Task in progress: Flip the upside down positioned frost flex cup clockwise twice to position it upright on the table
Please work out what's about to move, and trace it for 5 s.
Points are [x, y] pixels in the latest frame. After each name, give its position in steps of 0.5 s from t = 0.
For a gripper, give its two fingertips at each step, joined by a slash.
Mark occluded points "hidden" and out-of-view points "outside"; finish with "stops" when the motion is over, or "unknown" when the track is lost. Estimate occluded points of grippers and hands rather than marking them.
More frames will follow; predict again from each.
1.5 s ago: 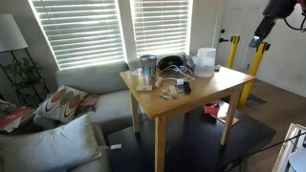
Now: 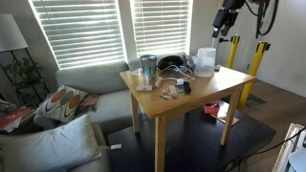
frosted plastic cup: [206, 63] [206, 63] [206, 63] [206, 63] [206, 63] [208, 63] [209, 64] [211, 65] [214, 65] [214, 60] [216, 50]
gripper: [224, 36]/[215, 38] [212, 33]/[203, 35] [214, 36]/[203, 37] [217, 43]/[205, 45] [213, 47]/[200, 48] [215, 49]/[202, 50] [214, 51]/[201, 51] [218, 53]/[205, 54] [219, 54]/[207, 54] [218, 46]/[206, 48] [224, 36]/[213, 40]

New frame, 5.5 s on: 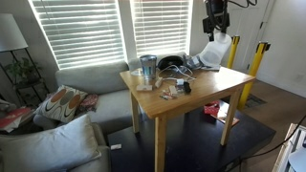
frosted plastic cup: [216, 51] [201, 57] [195, 60] [190, 63] [188, 66] [195, 68] stops
gripper: [224, 37]/[213, 41] [209, 46]/[201, 51] [201, 46]/[197, 52] [194, 51]/[194, 57] [196, 55]/[197, 61] [200, 56]/[202, 62] [204, 48]/[201, 54] [203, 50]/[199, 55] [183, 52]/[171, 58] [180, 53]/[167, 60] [194, 46]/[179, 56]

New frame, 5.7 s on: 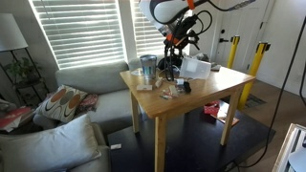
frosted plastic cup: [195, 68] [201, 69] [203, 69] [203, 69] [203, 69] [203, 69] [203, 69] [200, 65] [195, 52] [184, 52] [174, 61]
gripper: [198, 49]/[186, 59] [194, 53]/[189, 57] [193, 53]/[193, 53] [195, 52]/[190, 56] [197, 52]/[185, 62] [200, 55]/[189, 65] [200, 60]/[196, 63] [201, 55]/[200, 56] [203, 37]/[202, 38] [187, 40]/[186, 40] [181, 52]/[180, 53]

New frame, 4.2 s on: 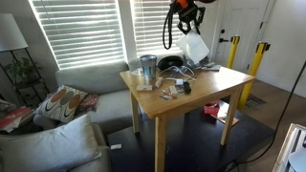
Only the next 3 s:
frosted plastic cup: [193, 46] [178, 56] [173, 64] [170, 66] stops
gripper: [198, 34]/[197, 35] [183, 46]/[182, 46] [181, 55]/[180, 55] [178, 56]/[177, 56] [180, 57]/[174, 58] [187, 44]/[173, 48] [200, 30]/[186, 35]

